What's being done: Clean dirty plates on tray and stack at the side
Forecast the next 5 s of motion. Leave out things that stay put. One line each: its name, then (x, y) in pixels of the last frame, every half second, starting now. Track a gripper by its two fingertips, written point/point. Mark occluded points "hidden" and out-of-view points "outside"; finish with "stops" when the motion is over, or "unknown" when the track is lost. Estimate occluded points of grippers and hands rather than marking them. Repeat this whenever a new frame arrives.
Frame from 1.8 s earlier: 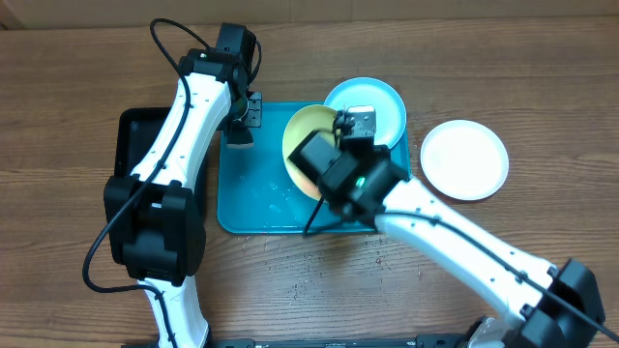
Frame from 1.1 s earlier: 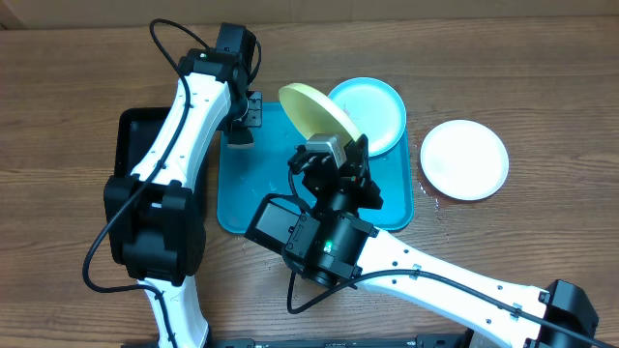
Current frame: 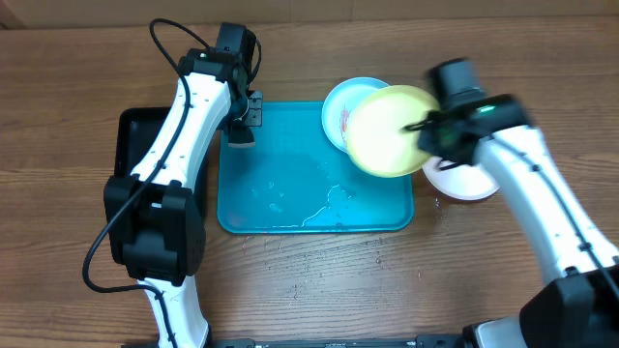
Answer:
yellow plate: (392, 130) (462, 147) (466, 157) stops
light blue plate: (364, 117) (364, 117) (364, 117) (364, 117) (335, 145) (307, 173) (307, 171) (302, 164) (301, 163) (302, 161) (316, 148)
green and pink sponge: (241, 136) (241, 136) (241, 136) (241, 136) (241, 136) (241, 136) (243, 132) (244, 131) (265, 149) (286, 162) (306, 151)
robot's left gripper: (240, 124)/(241, 124) (240, 123)/(241, 123) (240, 123)/(241, 123) (240, 123)/(241, 123) (240, 123)/(241, 123) (241, 122)/(241, 122) (241, 119)/(242, 119) (242, 119)/(242, 119) (268, 132)/(268, 132) (291, 170)/(291, 170) (315, 145)/(315, 145)
robot's right gripper: (440, 146)/(440, 146) (518, 171)/(518, 171) (476, 150)/(489, 161) (391, 145)/(404, 155) (382, 157)/(382, 157) (338, 180)/(355, 184) (338, 152)/(351, 150) (345, 164)/(345, 164) (341, 173)/(341, 173) (346, 169)/(346, 169) (357, 162)/(357, 162)

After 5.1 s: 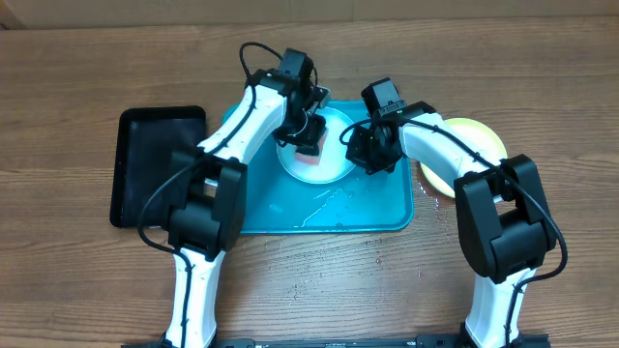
light blue plate: (318, 145) (311, 155) (309, 154) (304, 161) (305, 157) (309, 157) (331, 149) (346, 135) (358, 127) (359, 129) (383, 129)
green and pink sponge: (309, 149) (302, 161) (331, 148) (289, 159) (302, 165) (309, 116) (254, 110) stops
robot's left gripper: (308, 140)/(308, 140) (306, 155)/(306, 155) (325, 141)/(325, 141) (264, 152)/(264, 152) (308, 170)/(308, 170) (306, 105)/(306, 105) (256, 97)/(256, 97) stops
robot's right gripper: (356, 162)/(356, 162) (351, 167)/(352, 167) (350, 167)/(350, 167) (344, 169)/(344, 169) (347, 168)/(347, 168) (350, 170)/(350, 170) (377, 153)/(377, 153) (388, 145)/(388, 145) (394, 136)/(394, 136) (409, 138)/(409, 138) (398, 166)/(398, 166)

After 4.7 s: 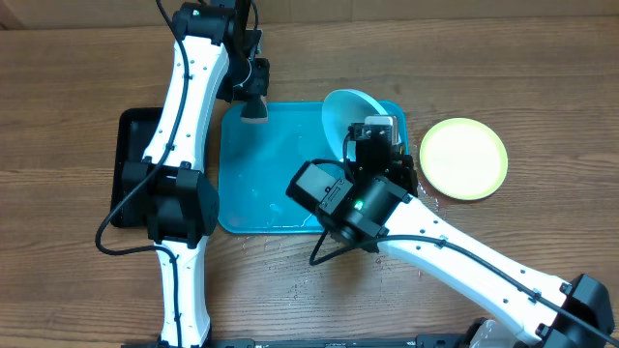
light blue plate: (360, 130) (398, 128) (436, 127) (450, 136) (458, 149) (464, 159) stops
green and pink sponge: (254, 110) (254, 110) (254, 110) (240, 105) (223, 98) (205, 98) (187, 124) (169, 150) (154, 169) stops
robot's left gripper: (255, 98)/(255, 98) (255, 98)/(255, 98) (255, 98)/(255, 98) (255, 98)/(255, 98) (253, 97)/(253, 97) (189, 79)/(190, 79) (140, 145)/(140, 145) (154, 167)/(154, 167) (139, 168)/(165, 162) (110, 118)/(162, 108) (117, 101)/(171, 94)
robot's right gripper: (407, 149)/(407, 149) (383, 173)/(383, 173) (466, 151)/(466, 151) (507, 177)/(507, 177) (476, 174)/(507, 199) (452, 122)/(494, 143) (421, 126)/(466, 141) (421, 128)/(465, 144) (421, 128)/(465, 144) (427, 121)/(475, 134) (475, 162)/(537, 170)

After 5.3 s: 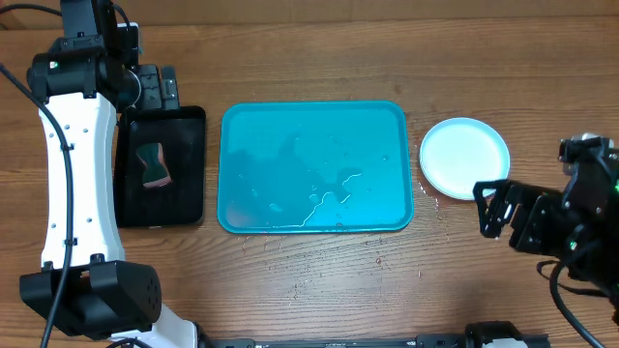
robot's left gripper: (117, 101)/(171, 94) (117, 101)/(171, 94) (117, 102)/(171, 95) (117, 102)/(171, 95) (117, 102)/(171, 95) (107, 95)/(165, 87) (94, 118)/(162, 112) (138, 185)/(196, 182) (155, 207)/(208, 203) stops
robot's right gripper: (478, 194)/(540, 202) (481, 160)/(546, 156) (453, 187)/(510, 176) (435, 200)/(486, 191) stops

